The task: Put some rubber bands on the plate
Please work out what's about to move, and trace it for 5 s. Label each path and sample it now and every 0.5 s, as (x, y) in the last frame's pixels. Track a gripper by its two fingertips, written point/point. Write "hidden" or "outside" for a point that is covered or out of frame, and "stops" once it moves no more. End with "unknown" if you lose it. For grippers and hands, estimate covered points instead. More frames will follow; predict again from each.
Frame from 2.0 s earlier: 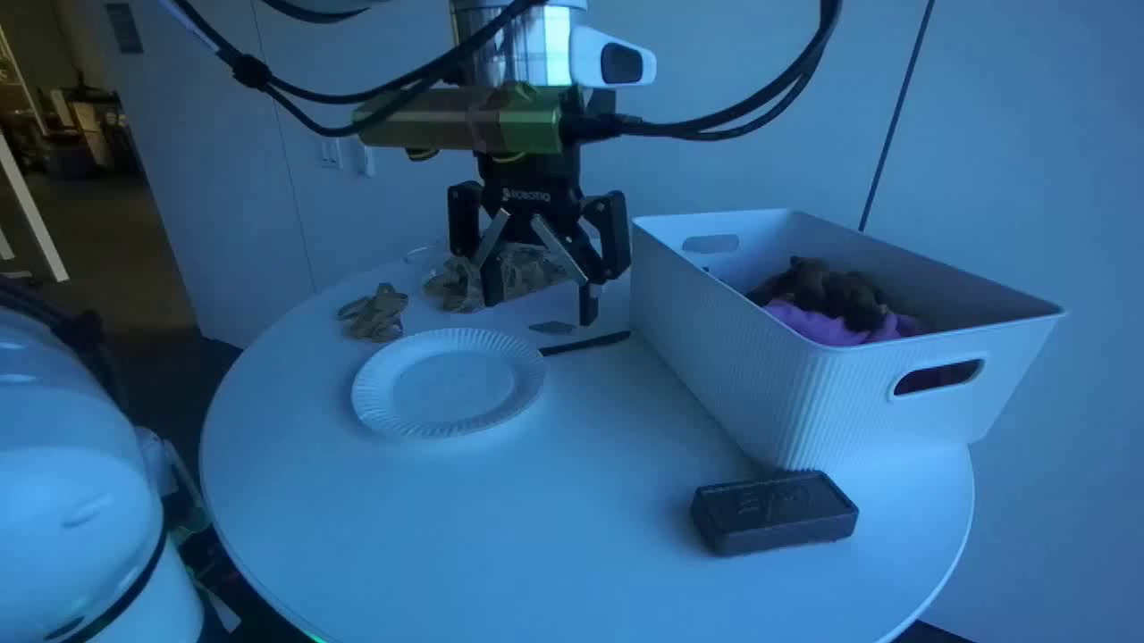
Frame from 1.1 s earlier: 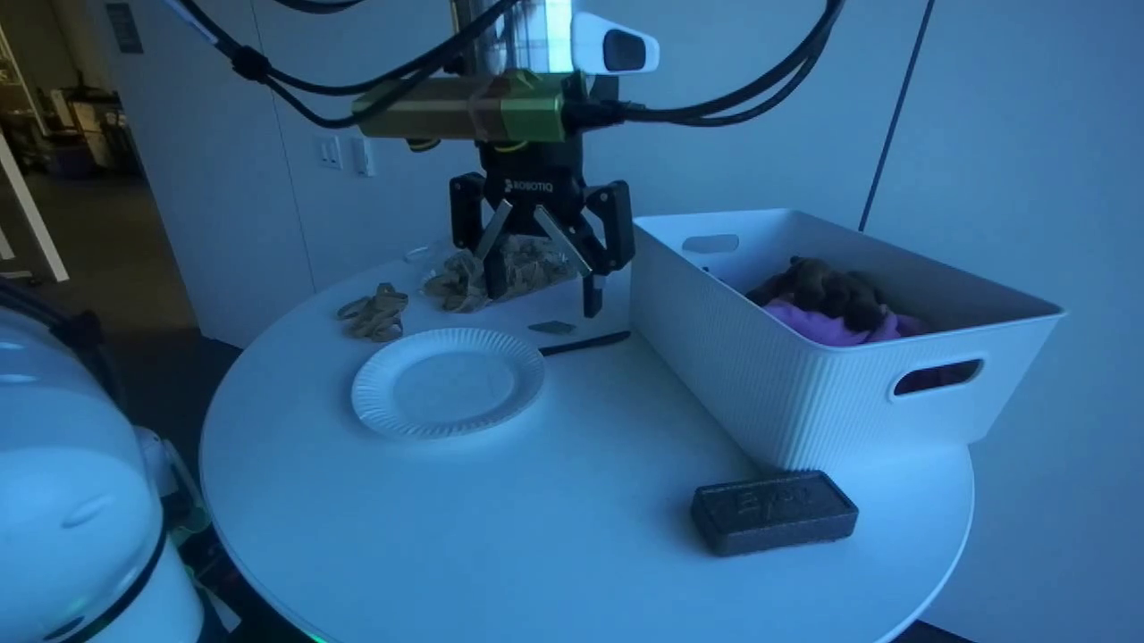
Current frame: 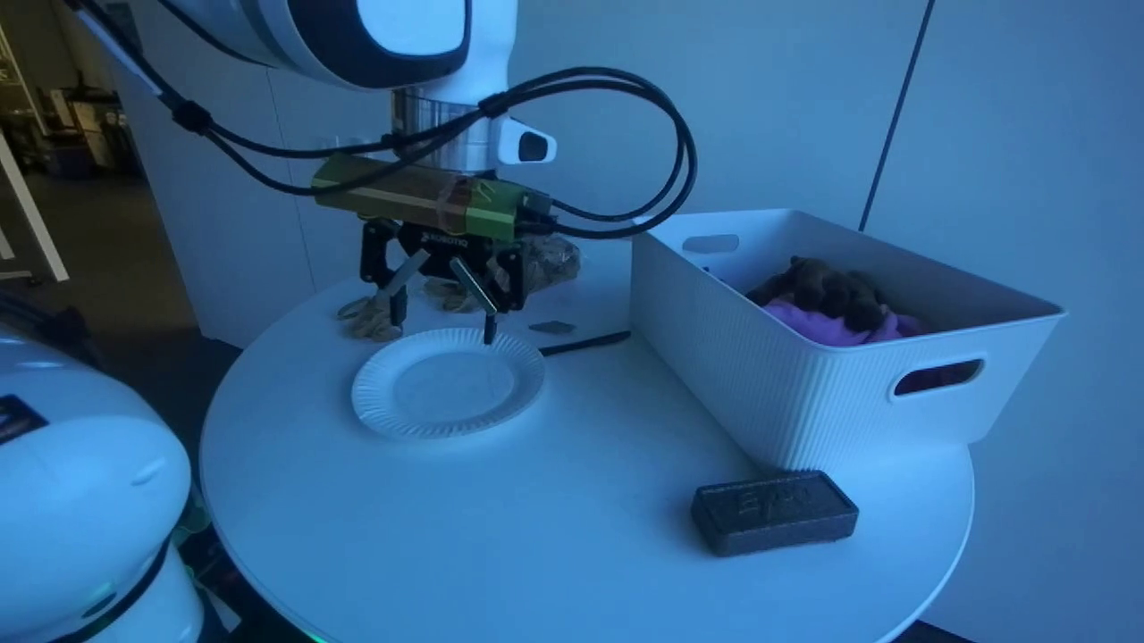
clump of tan rubber bands: (372, 321) (372, 321) (372, 321) (372, 321) (372, 321) (374, 322) (383, 324) (400, 309) (455, 282) (504, 306) (488, 370)
gripper: (489, 341)/(405, 325) (486, 338)/(402, 327) (448, 331)/(365, 329) (430, 313)/(360, 328) (408, 310)/(345, 326) (401, 331)/(347, 337) (392, 332)/(375, 334) (401, 321)/(397, 321) (456, 264)/(453, 264) (501, 320)/(497, 319) (488, 375)/(469, 372)

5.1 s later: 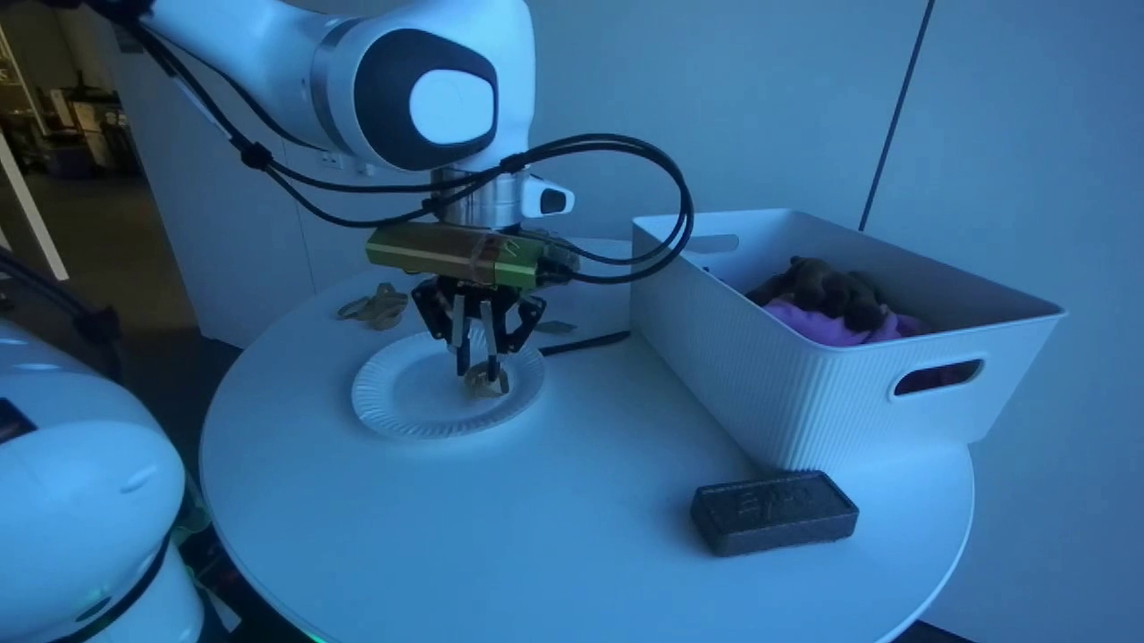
gripper: (493, 377)/(467, 373) (496, 359)/(424, 356) (434, 317)/(353, 326) (396, 281)/(329, 303) (364, 293)/(303, 315) (372, 292)/(320, 317) (373, 306)/(318, 328) (384, 261)/(332, 286) (413, 286)/(357, 306) (370, 300)/(306, 307) (377, 306)/(315, 314)

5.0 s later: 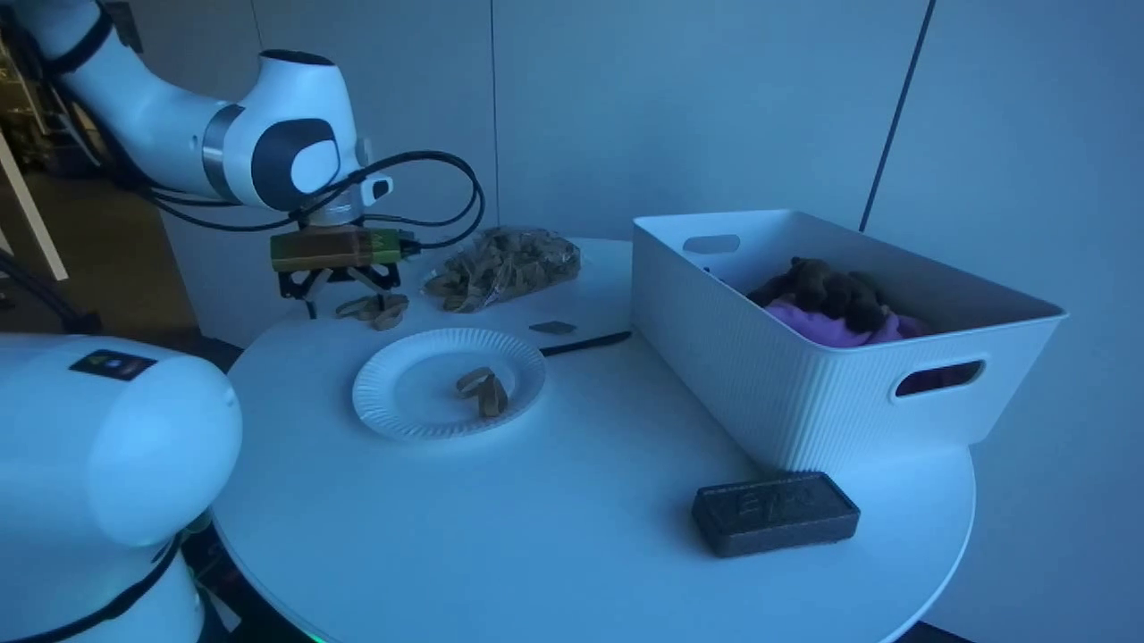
clump of tan rubber bands: (379, 307) (379, 307) (375, 305) (381, 286) (414, 246) (465, 245) (483, 302) (488, 350) stops
gripper: (377, 306)/(315, 314) (374, 318)/(328, 327) (358, 321)/(348, 324) (357, 294)/(353, 296) (402, 239)/(399, 241) (460, 239)/(457, 240) (477, 297)/(473, 297) (515, 321)/(482, 324) (538, 309)/(473, 320) (522, 270)/(455, 286) (466, 276)/(399, 288)

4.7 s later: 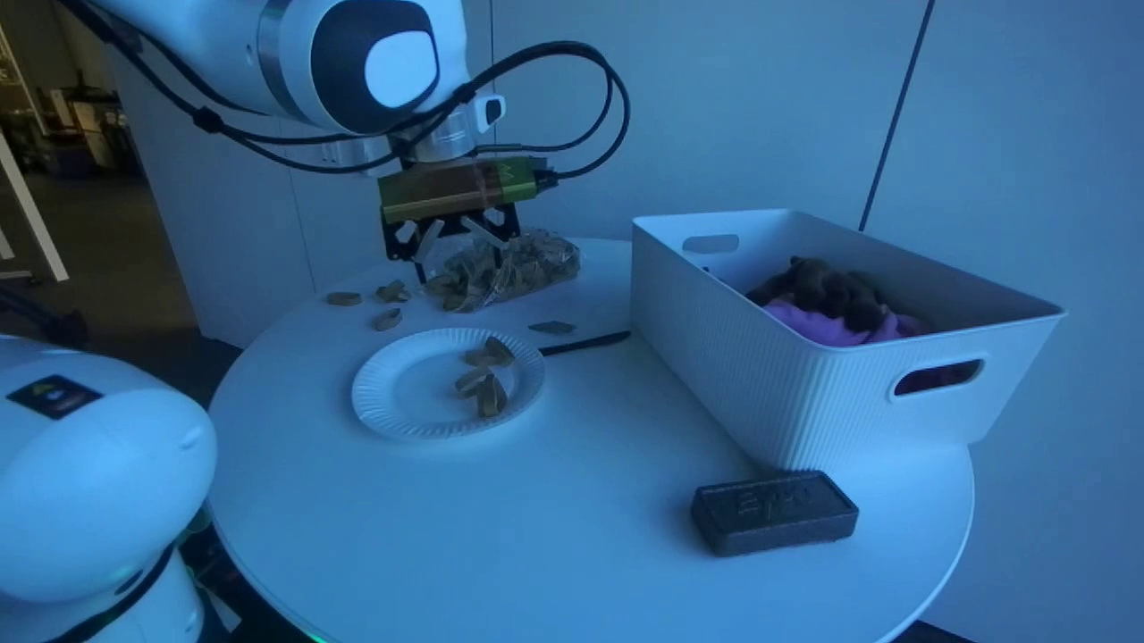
small clump of tan rubber bands: (449, 286) (449, 286) (449, 286) (449, 286) (449, 286) (449, 286) hidden hidden hidden (443, 229) (451, 256)
gripper: (497, 266)/(429, 281) (466, 279)/(400, 293) (444, 299)/(384, 318) (437, 275)/(386, 303) (455, 275)/(407, 304) (474, 270)/(431, 302) (505, 280)/(470, 309) (494, 292)/(482, 302) (416, 284)/(413, 286) (450, 212)/(402, 239) (474, 188)/(414, 213)

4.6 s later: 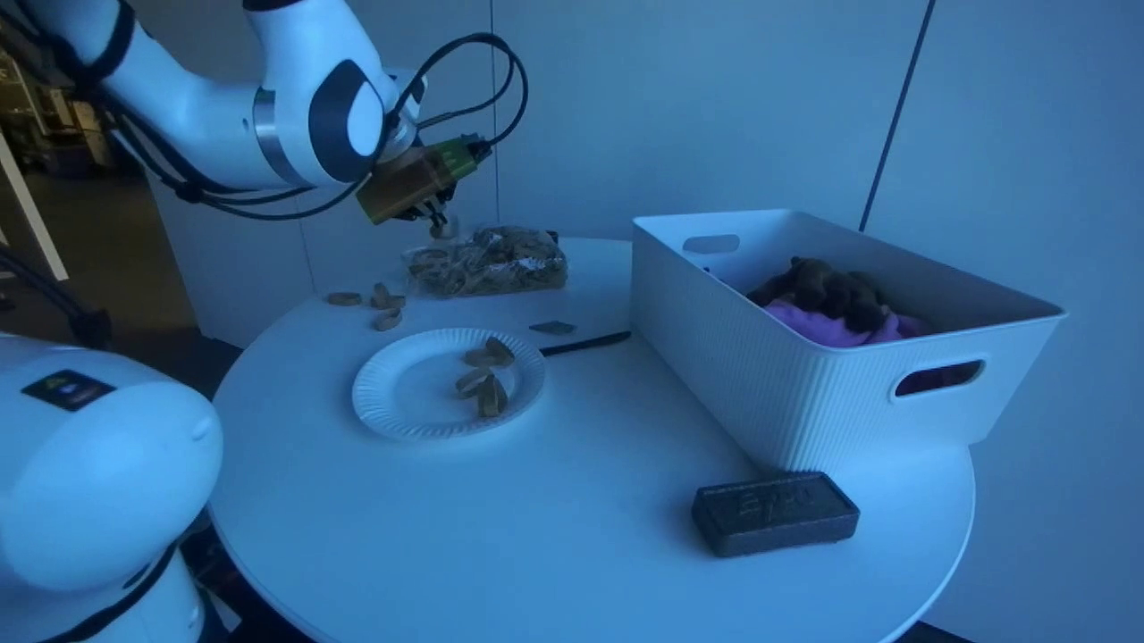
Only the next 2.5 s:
small clump of tan rubber bands: (443, 229) (453, 263) (463, 297) (472, 329) (466, 337) (460, 346)
gripper: (459, 202)/(410, 230) (479, 192)/(415, 215) (499, 256)/(426, 267) (506, 319)/(433, 320) (474, 349)/(469, 349) (464, 344)/(458, 343)

